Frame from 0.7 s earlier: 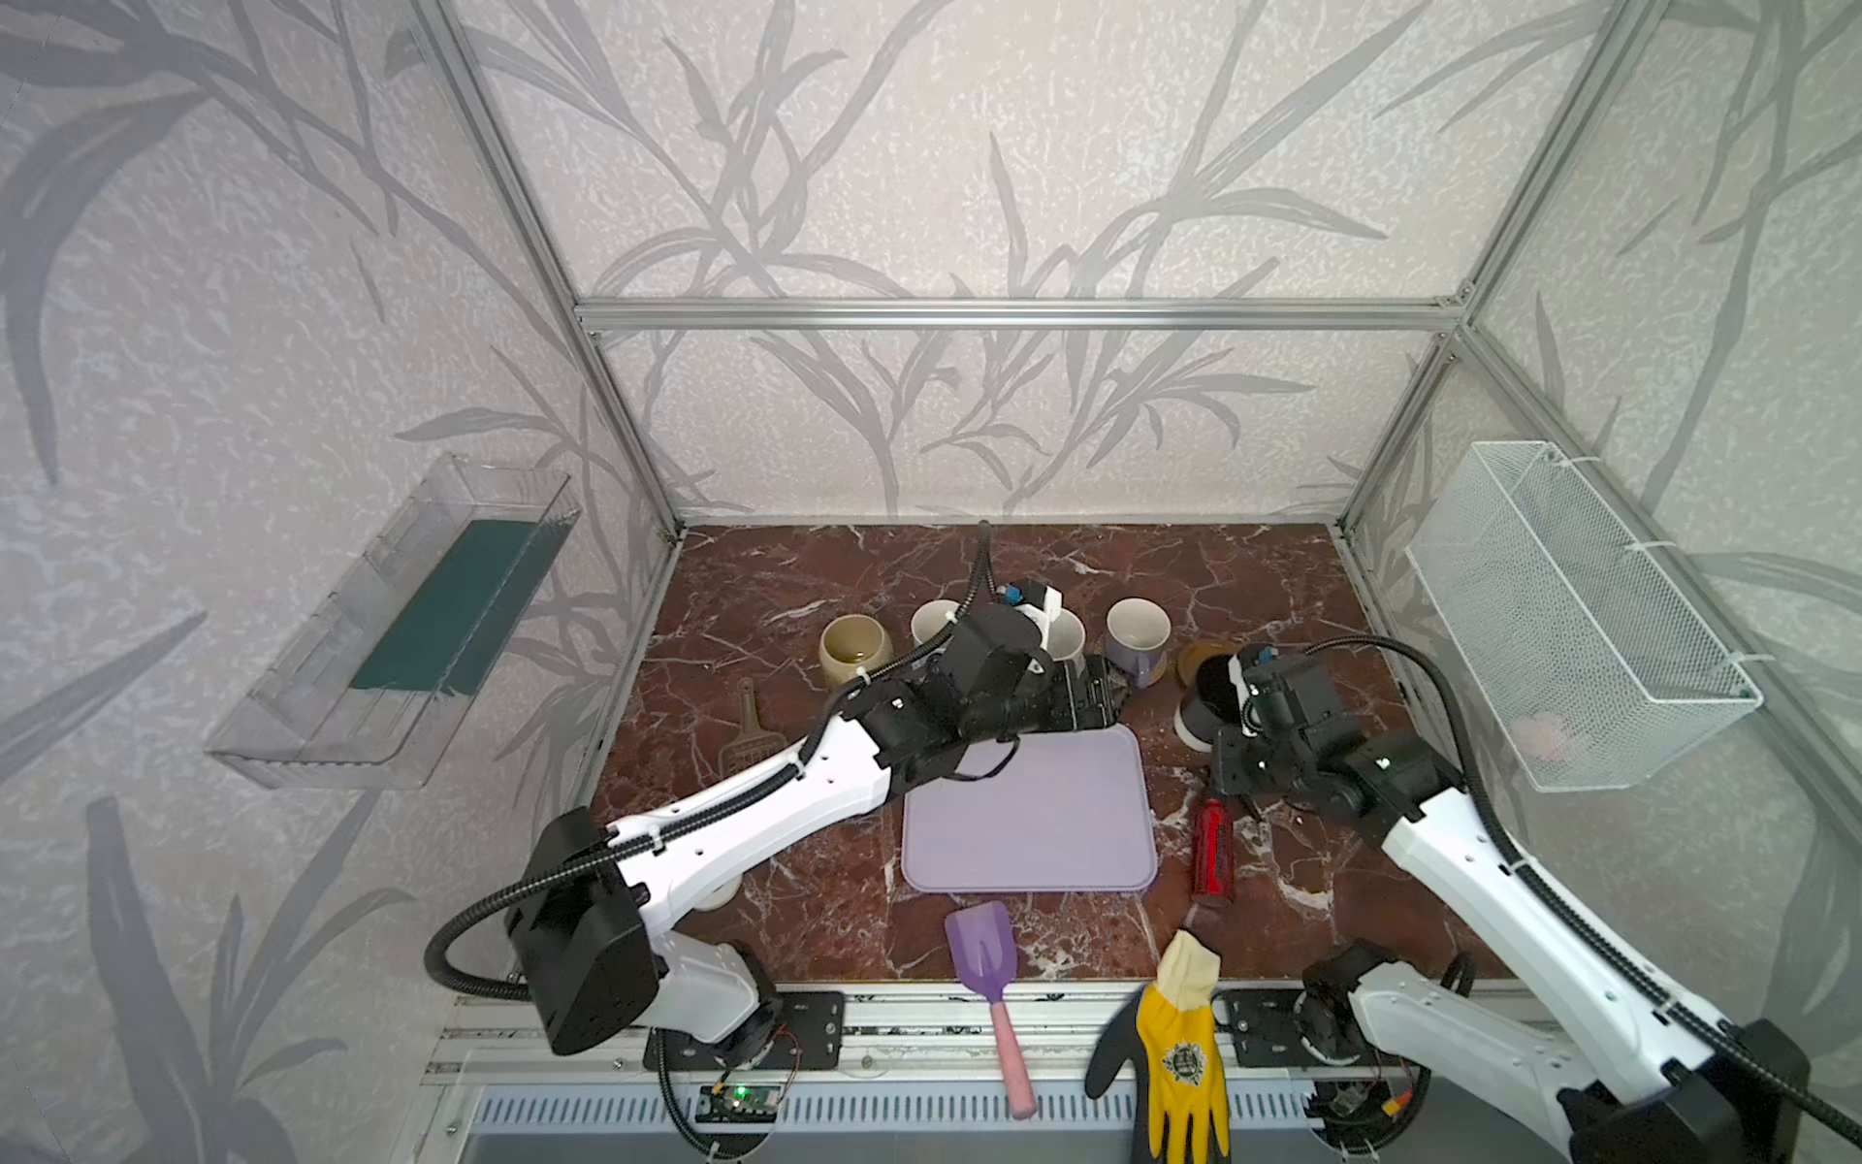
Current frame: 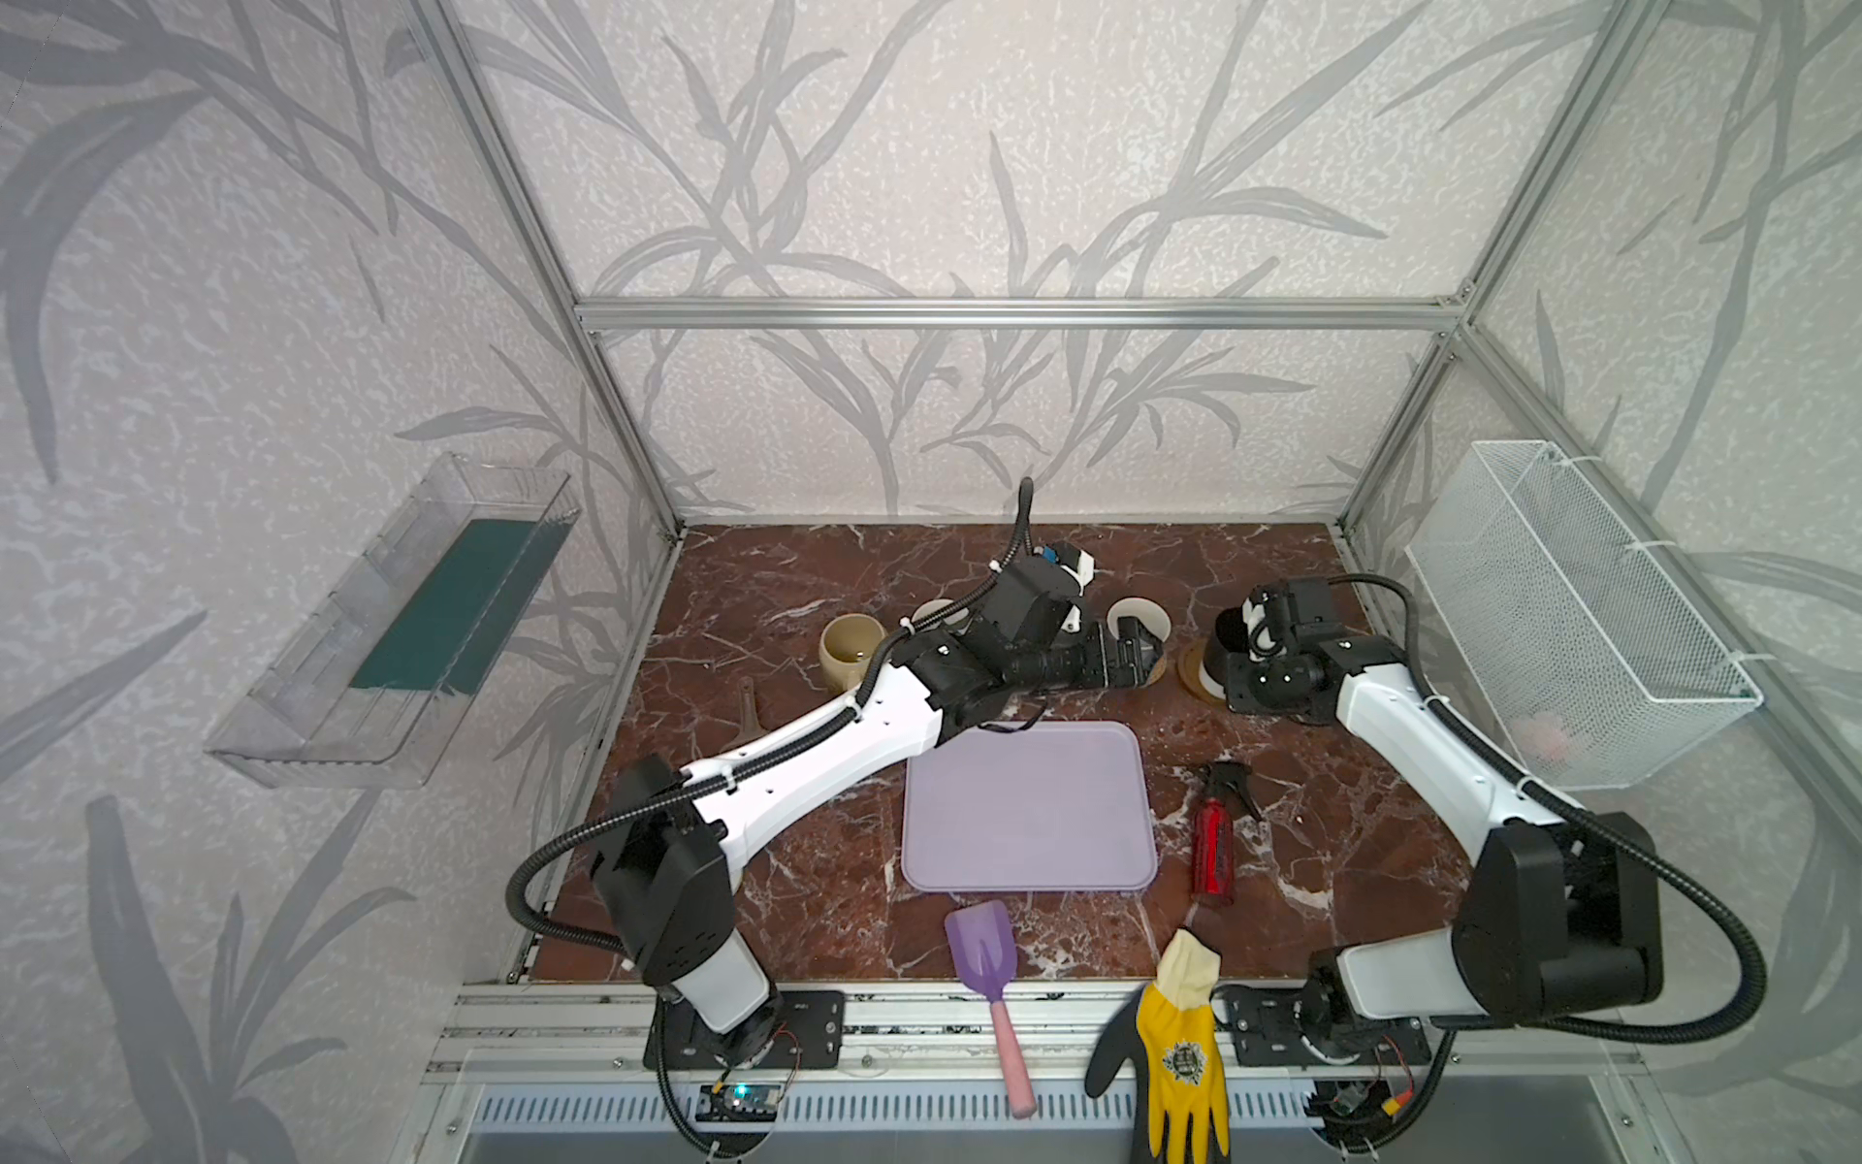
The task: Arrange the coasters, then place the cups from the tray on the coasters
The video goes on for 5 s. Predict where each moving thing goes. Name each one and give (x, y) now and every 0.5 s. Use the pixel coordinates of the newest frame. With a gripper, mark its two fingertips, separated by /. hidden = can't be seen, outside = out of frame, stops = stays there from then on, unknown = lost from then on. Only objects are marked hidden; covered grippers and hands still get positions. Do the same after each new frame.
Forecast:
robot's left gripper: (1089, 653)/(1159, 647) (1097, 643)/(1169, 641) (1104, 640)/(1176, 638) (1103, 643)/(1174, 641) (1098, 649)/(1170, 647) (1093, 655)/(1165, 654) (1093, 650)/(1165, 649) (1046, 648)/(1121, 650) (848, 670)/(928, 675) (748, 688)/(827, 684) (722, 695)/(796, 685)
robot's right gripper: (1232, 691)/(1244, 691) (1226, 677)/(1238, 677) (1231, 673)/(1242, 673) (1229, 674)/(1241, 674) (1228, 675)/(1240, 675) (1228, 676)/(1240, 675) (1214, 677)/(1246, 676) (1216, 650)/(1290, 653) (1228, 673)/(1304, 681) (1225, 701)/(1298, 701) (1216, 687)/(1286, 685)

